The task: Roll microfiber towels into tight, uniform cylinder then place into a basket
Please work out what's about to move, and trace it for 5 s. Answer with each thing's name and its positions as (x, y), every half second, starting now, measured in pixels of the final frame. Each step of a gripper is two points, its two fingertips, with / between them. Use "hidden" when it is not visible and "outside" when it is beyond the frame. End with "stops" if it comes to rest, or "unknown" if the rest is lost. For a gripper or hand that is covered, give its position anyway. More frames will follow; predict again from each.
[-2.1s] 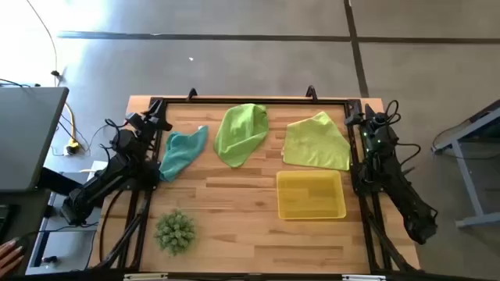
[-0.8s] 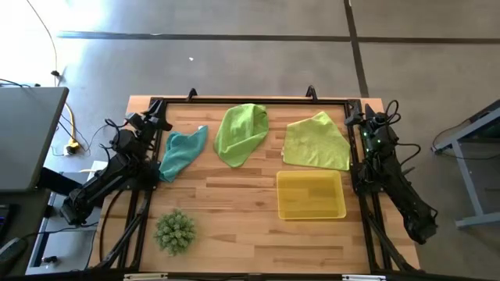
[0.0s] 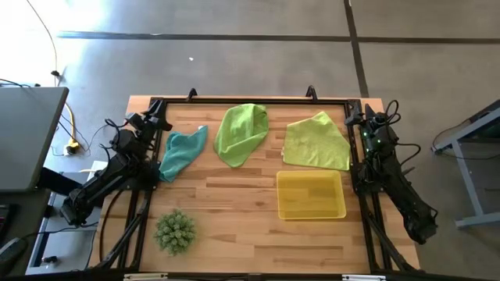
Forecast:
green microfiber towel: (241, 133) (241, 133) (241, 133) (241, 133) (241, 133) (241, 133) (241, 133) (241, 133) (242, 134) (242, 141) (243, 163)
robot's left gripper: (161, 102)/(165, 102) (161, 102)/(165, 102) (161, 102)/(165, 102) (161, 102)/(165, 102) (163, 101)/(165, 104) (178, 93)/(181, 97) (229, 107)/(232, 112) (250, 135)/(252, 140) (241, 153)/(244, 158) (239, 178)/(243, 182) (237, 192)/(239, 198)

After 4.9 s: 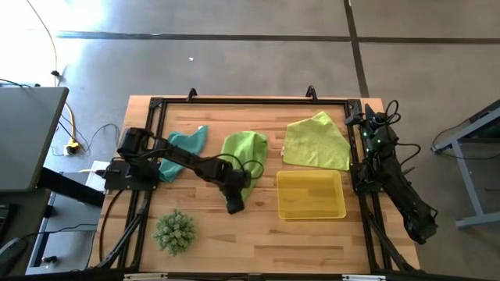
green microfiber towel: (243, 162) (242, 164) (241, 165) (241, 165) (241, 165) (241, 165) (241, 165) (241, 165) (240, 166) (243, 170) (246, 174)
robot's left gripper: (238, 196)/(239, 201) (236, 175)/(238, 182) (229, 176)/(232, 182) (231, 176)/(233, 182) (237, 176)/(240, 182) (238, 176)/(240, 182) (242, 175)/(244, 181) (243, 153)/(247, 158) (235, 153)/(240, 157) (245, 177)/(249, 181) (240, 161)/(243, 166)
robot's right gripper: (356, 103)/(365, 105) (348, 103)/(354, 103) (347, 102)/(354, 99) (352, 95)/(361, 93) (335, 96)/(343, 89) (296, 107)/(301, 97) (279, 134)/(280, 123) (269, 147)/(269, 136) (266, 152)/(266, 141) (266, 153)/(266, 141) (266, 158)/(265, 147)

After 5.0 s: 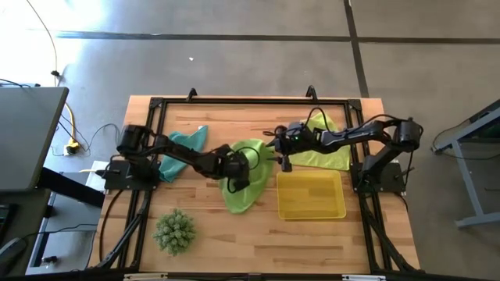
green microfiber towel: (246, 174) (242, 155) (241, 153) stops
yellow plastic basket: (311, 194) (315, 188) (313, 186) (314, 188) (315, 194) (315, 195) (316, 194) (327, 205) (329, 214) (326, 226) (321, 250)
robot's left gripper: (240, 161)/(243, 166) (234, 140)/(238, 145) (234, 141)/(238, 145) (235, 142)/(239, 147) (235, 142)/(239, 147) (235, 143)/(239, 147) (236, 145)/(240, 150) (236, 146)/(240, 151) (238, 145)/(242, 150) (239, 146)/(242, 151) (240, 150)/(244, 156)
robot's right gripper: (266, 158)/(265, 147) (268, 152)/(267, 141) (265, 159)/(265, 147) (278, 146)/(282, 135) (290, 167)/(291, 156) (292, 178)/(289, 169) (293, 182)/(292, 179) (301, 195)/(301, 195) (299, 215)/(299, 215) (297, 232)/(297, 232) (297, 237)/(294, 235)

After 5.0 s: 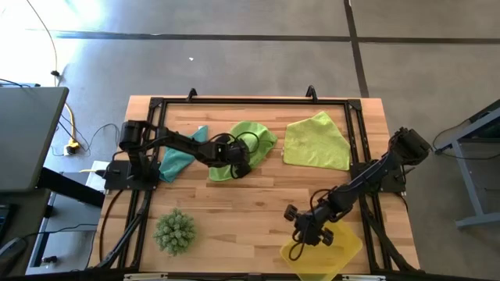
yellow plastic basket: (321, 250) (320, 250) (320, 249) (320, 248) (322, 248) (332, 245) (335, 234) (337, 230) stops
robot's left gripper: (240, 150)/(244, 156) (240, 150)/(243, 155) (240, 150)/(244, 155) (240, 150)/(244, 155) (240, 150)/(244, 155) (240, 150)/(244, 155) (240, 150)/(244, 155) (241, 150)/(245, 155) (256, 163)/(258, 169) (224, 169)/(225, 175) (218, 175)/(218, 181)
robot's right gripper: (297, 237)/(294, 235) (303, 238)/(301, 235) (335, 226)/(337, 223) (339, 224)/(343, 217) (338, 222)/(340, 218) (336, 208)/(336, 208) (326, 196)/(326, 195) (331, 201)/(331, 193) (307, 173)/(309, 166) (282, 165)/(283, 158) (271, 158)/(272, 151)

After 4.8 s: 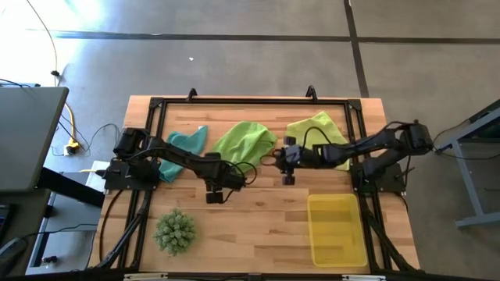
green microfiber towel: (242, 148) (242, 148) (242, 148) (242, 148) (242, 148) (244, 148) (249, 146) (255, 143) (257, 136) (258, 130) (258, 126)
robot's left gripper: (215, 175)/(215, 181) (221, 173)/(222, 180) (215, 178)/(216, 182) (215, 179)/(215, 181) (216, 178)/(216, 178) (216, 177)/(216, 177) (221, 160)/(221, 160) (219, 123)/(220, 123) (218, 119)/(218, 120) (217, 111)/(217, 111) (216, 114)/(216, 114)
robot's right gripper: (272, 164)/(272, 157) (272, 155)/(272, 148) (270, 154)/(271, 148) (270, 151)/(270, 145) (269, 152)/(269, 145) (272, 148)/(272, 148) (280, 142)/(280, 142) (282, 115)/(282, 115) (285, 118)/(285, 118) (289, 112)/(289, 112) (282, 110)/(282, 110)

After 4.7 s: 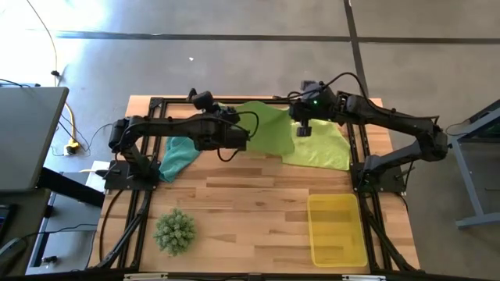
green microfiber towel: (259, 127) (257, 126) (255, 124) (263, 146) (256, 112) (251, 125) (247, 112) (252, 132) (248, 128) (252, 119) (250, 142)
robot's left gripper: (215, 101)/(215, 101) (213, 100)/(213, 100) (214, 94)/(214, 94) (226, 118)/(226, 118) (220, 106)/(220, 106) (204, 97)/(205, 98) (198, 92)/(198, 92) (205, 110)/(205, 110) (196, 92)/(196, 92) (199, 97)/(199, 98) (203, 113)/(203, 113)
robot's right gripper: (289, 106)/(289, 106) (284, 94)/(284, 94) (284, 86)/(284, 86) (279, 111)/(279, 111) (285, 90)/(285, 90) (280, 100)/(280, 100) (278, 100)/(278, 100) (284, 122)/(284, 122) (277, 105)/(277, 105) (276, 115)/(276, 115) (276, 124)/(276, 124)

